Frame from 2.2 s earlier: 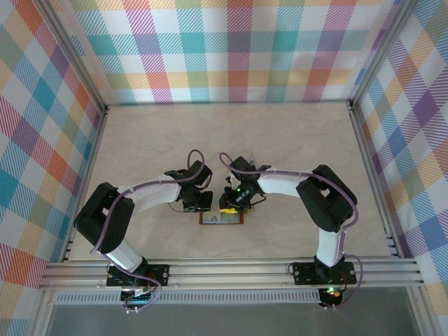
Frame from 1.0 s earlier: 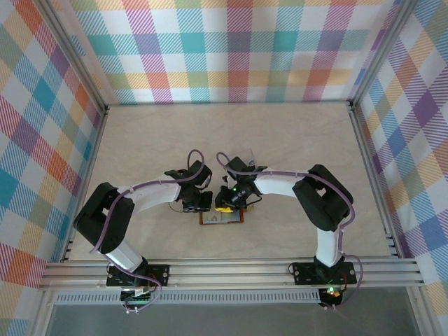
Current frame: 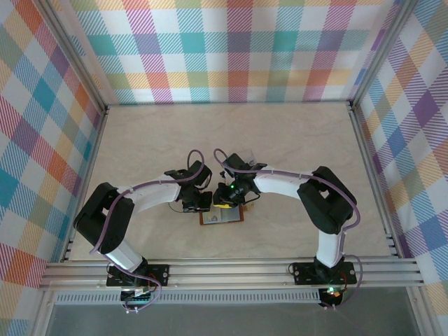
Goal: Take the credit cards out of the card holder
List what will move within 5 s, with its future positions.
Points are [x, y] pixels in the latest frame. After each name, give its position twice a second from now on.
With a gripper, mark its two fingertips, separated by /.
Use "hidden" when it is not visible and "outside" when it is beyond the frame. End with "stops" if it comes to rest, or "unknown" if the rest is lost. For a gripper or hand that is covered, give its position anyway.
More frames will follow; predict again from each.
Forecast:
white card with grey pattern: [212, 211] [212, 211] [212, 211] [213, 211] [214, 211] [214, 211] [215, 211] [215, 211] [218, 210] [222, 210] [232, 199]
robot's right gripper: [215, 204]/[220, 205] [215, 207]/[220, 208] [219, 207]/[224, 207] [218, 207]/[223, 207] [216, 208]/[221, 209] [219, 208]/[223, 209] [218, 207]/[224, 208] [220, 209]/[226, 210] [220, 209]/[224, 211] [222, 208]/[223, 208] [235, 202]/[235, 202]

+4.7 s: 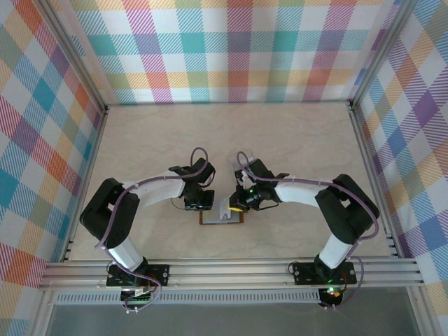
white card with grey pattern: [224, 209] [238, 181] [253, 157] [254, 155] [242, 158] [235, 160] [235, 162] [239, 164] [243, 166] [244, 167] hidden
robot's left gripper: [207, 208]/[207, 208] [206, 202]/[207, 202] [206, 199]/[207, 199] [204, 199]/[206, 199] [203, 199]/[204, 199] [199, 200]/[201, 200] [198, 201]/[199, 200] [196, 202]/[197, 202] [196, 201]/[197, 201] [196, 202]/[197, 202] [199, 203]/[200, 203]
robot's right gripper: [230, 207]/[230, 207] [236, 185]/[237, 185] [263, 150]/[264, 150] [257, 155]/[257, 155] [249, 158]/[249, 158] [242, 157]/[242, 156] [242, 162]/[242, 162] [247, 164]/[246, 164] [247, 169]/[246, 165] [245, 161]/[245, 153] [238, 166]/[242, 159]

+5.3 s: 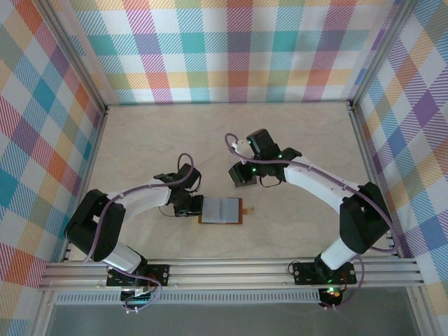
robot's right gripper: [231, 174]/[235, 171] [217, 198]/[220, 199] [210, 210]/[211, 210] [210, 211]/[211, 211] [218, 210]/[227, 210] [230, 209]/[241, 207] [235, 207]/[243, 206] [215, 207]/[218, 207] [215, 209]/[218, 210] [219, 209]/[223, 209] [219, 208]/[223, 208]

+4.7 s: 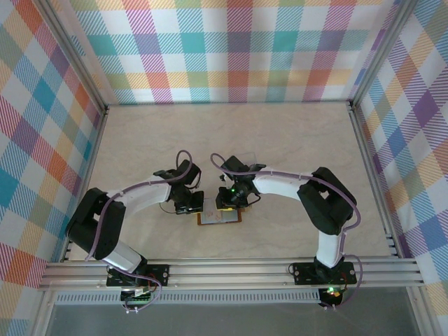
white card with pink blossoms: [213, 211] [213, 211] [213, 210] [213, 210] [217, 209] [220, 209] [223, 210] [225, 209] [230, 197] [239, 171] [243, 163]
robot's left gripper: [199, 210]/[200, 210] [203, 210]/[203, 210] [204, 210]/[204, 210] [204, 210]/[204, 210] [204, 210]/[204, 210] [205, 210]/[205, 210] [205, 210]/[205, 210] [205, 210]/[205, 210] [204, 209]/[205, 209] [203, 202]/[205, 202] [201, 202]/[203, 202]
robot's right gripper: [219, 208]/[223, 208] [219, 207]/[224, 208] [217, 208]/[221, 208] [218, 209]/[219, 210] [222, 208]/[222, 208] [231, 208]/[232, 208] [230, 206]/[230, 206] [224, 207]/[224, 208] [232, 196]/[232, 196] [244, 174]/[244, 174] [243, 159]/[243, 159]

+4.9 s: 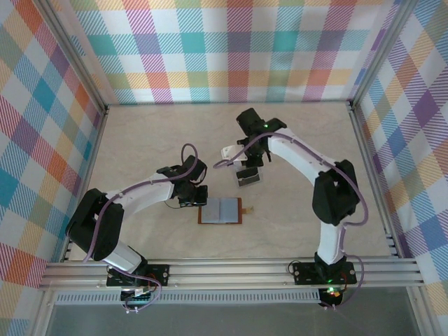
robot's left gripper: [202, 202]/[203, 202] [199, 203]/[201, 203] [200, 203]/[201, 203] [200, 203]/[202, 202] [199, 202]/[200, 202] [198, 203]/[199, 203] [196, 202]/[198, 201] [195, 203]/[197, 203] [194, 204]/[196, 204] [197, 209]/[198, 209] [199, 214]/[200, 214]
robot's right gripper: [244, 161]/[244, 161] [247, 163]/[247, 162] [247, 158]/[247, 158] [245, 156]/[245, 155] [248, 154]/[248, 154] [251, 157]/[250, 152] [250, 148]/[249, 140] [247, 149]/[246, 138] [246, 147]/[246, 136] [236, 156]/[240, 152] [226, 177]/[227, 177]

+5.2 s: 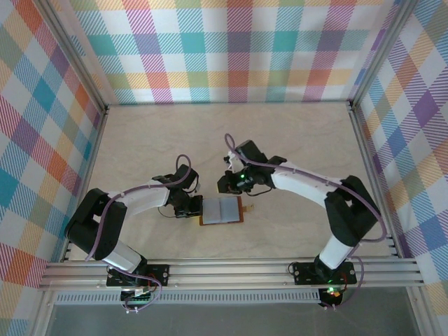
robot's right gripper: [218, 190]/[220, 190] [207, 212]/[208, 212] [205, 212]/[211, 213] [210, 213]/[221, 212] [220, 213]/[234, 211] [231, 209]/[241, 207] [226, 210]/[229, 210] [214, 209]/[216, 209] [214, 209]/[219, 209] [214, 208]/[221, 208] [215, 206]/[222, 207]

